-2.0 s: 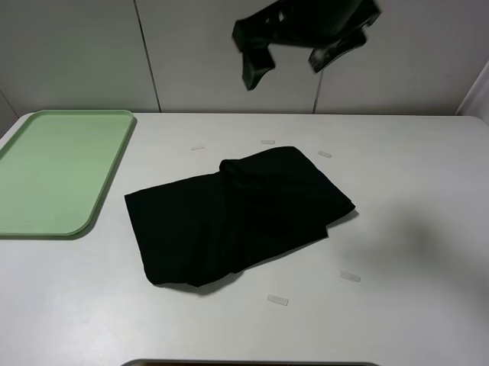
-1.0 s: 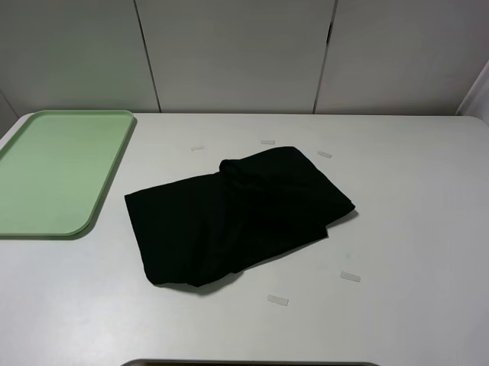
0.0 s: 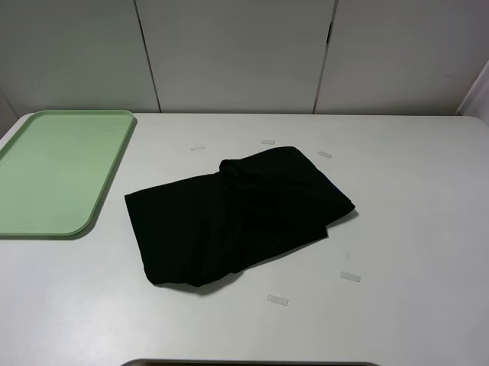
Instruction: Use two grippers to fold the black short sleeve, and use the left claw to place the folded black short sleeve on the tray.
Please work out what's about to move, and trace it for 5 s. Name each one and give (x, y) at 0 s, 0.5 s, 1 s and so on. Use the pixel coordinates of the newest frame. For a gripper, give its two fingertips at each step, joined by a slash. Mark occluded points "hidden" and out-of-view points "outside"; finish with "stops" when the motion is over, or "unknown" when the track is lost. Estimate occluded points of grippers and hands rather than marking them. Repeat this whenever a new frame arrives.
left gripper: outside outside outside outside outside outside outside (132, 96)/(65, 120) (191, 130)/(136, 147) (193, 166)/(151, 183) (155, 221)/(115, 240)

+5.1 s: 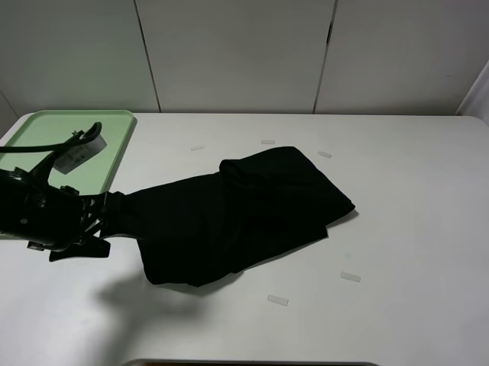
black short-sleeve shirt: (235, 216) (235, 216) (235, 216) (237, 216) (240, 215) (232, 215) (209, 218) (199, 215) (212, 212) (241, 209) (267, 207)
left gripper: (149, 231)/(109, 250) (136, 238)/(88, 253) (152, 240)/(105, 256) (176, 221)/(138, 237) (189, 219)/(161, 232) (172, 218)/(164, 223) (143, 204)/(135, 209) (158, 181)/(150, 185) (191, 164)/(183, 167) (231, 155)/(224, 158) (269, 154)/(262, 157)

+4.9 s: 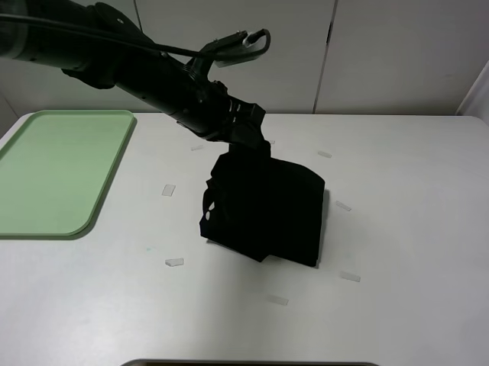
black short-sleeve shirt: (264, 206) (277, 209) (284, 207) (285, 203) (285, 202) (285, 202) (286, 201) (286, 201) (290, 206) (295, 211) (297, 213)
left gripper: (262, 149)/(255, 153) (292, 170)/(285, 173) (313, 190)/(304, 193) (328, 224)/(305, 228) (345, 219)/(313, 229) (306, 164)/(274, 182) (254, 133)/(226, 153) (284, 149)/(257, 166) (301, 177)/(274, 192) (318, 205)/(290, 219) (319, 208)/(288, 220)

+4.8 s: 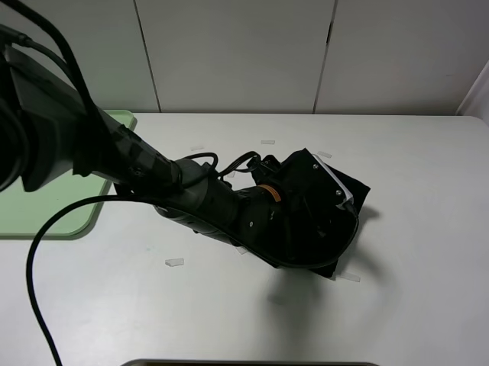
black short-sleeve shirt: (297, 213) (297, 213) (297, 212) (296, 212) (296, 212) (296, 212) (301, 216) (289, 209) (235, 181) (160, 167) (99, 162)
left gripper: (329, 223)/(300, 235) (304, 187)/(270, 197) (279, 152)/(240, 159) (264, 138)/(226, 146) (262, 152)/(230, 165) (279, 169)/(247, 179) (302, 184)/(273, 194) (284, 179)/(275, 185) (231, 155)/(223, 160) (159, 147)/(151, 151) (101, 145)/(93, 150)

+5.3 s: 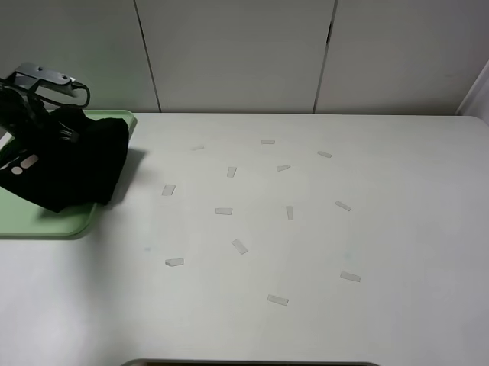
black short-sleeve shirt: (66, 161) (50, 153) (40, 156) (40, 156) (40, 156) (44, 157) (47, 158) (53, 159) (57, 159) stops
left gripper: (66, 146)/(59, 151) (53, 142)/(46, 147) (49, 134)/(37, 141) (44, 136)/(25, 146) (40, 137)/(14, 151) (40, 157)/(13, 167) (40, 177)/(12, 184) (43, 179)/(16, 186) outside outside outside

